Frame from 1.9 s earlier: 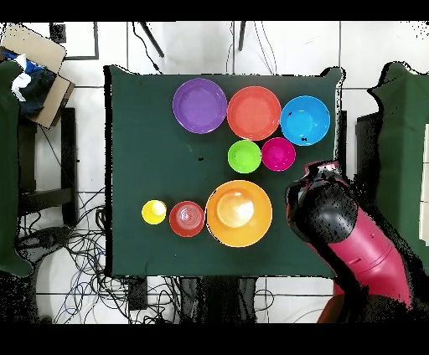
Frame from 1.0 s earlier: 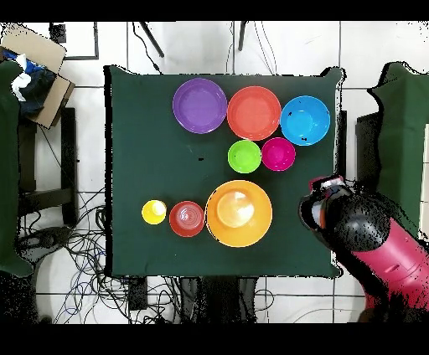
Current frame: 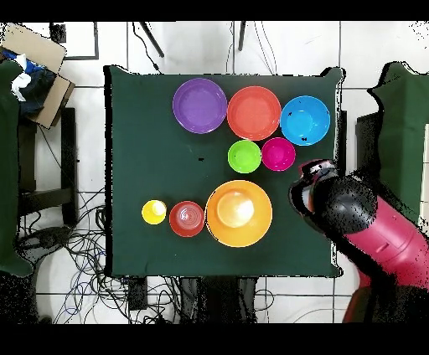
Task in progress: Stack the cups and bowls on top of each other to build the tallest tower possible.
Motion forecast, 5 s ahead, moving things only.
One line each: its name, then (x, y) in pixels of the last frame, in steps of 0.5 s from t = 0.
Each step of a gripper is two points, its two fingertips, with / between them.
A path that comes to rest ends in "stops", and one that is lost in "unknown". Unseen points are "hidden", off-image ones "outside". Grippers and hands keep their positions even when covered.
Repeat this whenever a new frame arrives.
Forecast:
gripper: (319, 167)/(325, 182) (308, 157)/(315, 172) (296, 144)/(303, 158) (290, 129)/(298, 143) (288, 113)/(295, 128) (283, 102)/(289, 117) (275, 85)/(279, 101) (272, 70)/(274, 87) (271, 66)/(274, 82) (264, 60)/(266, 77) (261, 60)/(264, 76)

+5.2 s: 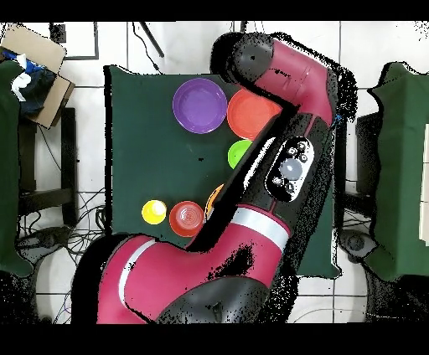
gripper: (262, 60)/(264, 76) (266, 65)/(268, 81) (269, 71)/(271, 87) (269, 71)/(271, 87) (271, 72)/(273, 87) (269, 76)/(272, 90) (269, 76)/(271, 91) (267, 76)/(269, 90) (261, 67)/(264, 81) (255, 60)/(258, 75) (252, 60)/(256, 74)

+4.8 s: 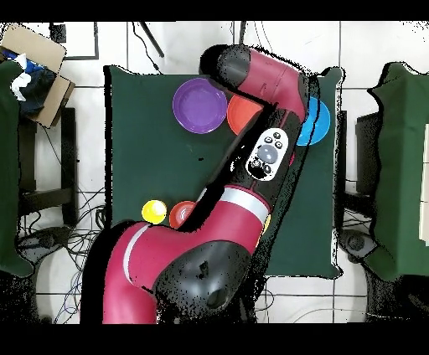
gripper: (253, 60)/(256, 74) (253, 60)/(257, 75) (254, 66)/(257, 80) (254, 75)/(258, 88) (254, 79)/(257, 92) (253, 80)/(257, 92) (256, 79)/(259, 92) (262, 81)/(265, 93) stops

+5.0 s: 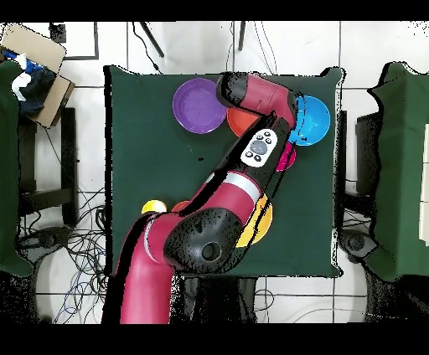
gripper: (261, 84)/(265, 96) (268, 92)/(270, 105) (280, 98)/(282, 111) (281, 97)/(283, 111) (281, 99)/(283, 112) (278, 104)/(280, 117) (273, 107)/(275, 120) (270, 112)/(273, 123) (271, 109)/(274, 121) (280, 99)/(282, 113) (285, 88)/(287, 103)

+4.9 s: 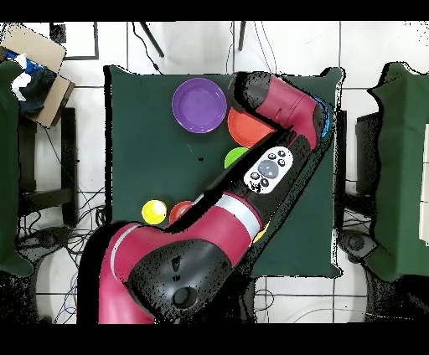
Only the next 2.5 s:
gripper: (284, 92)/(286, 106) (285, 88)/(287, 103) (282, 87)/(284, 101) (276, 85)/(278, 98) (272, 83)/(274, 97) (275, 82)/(276, 95)

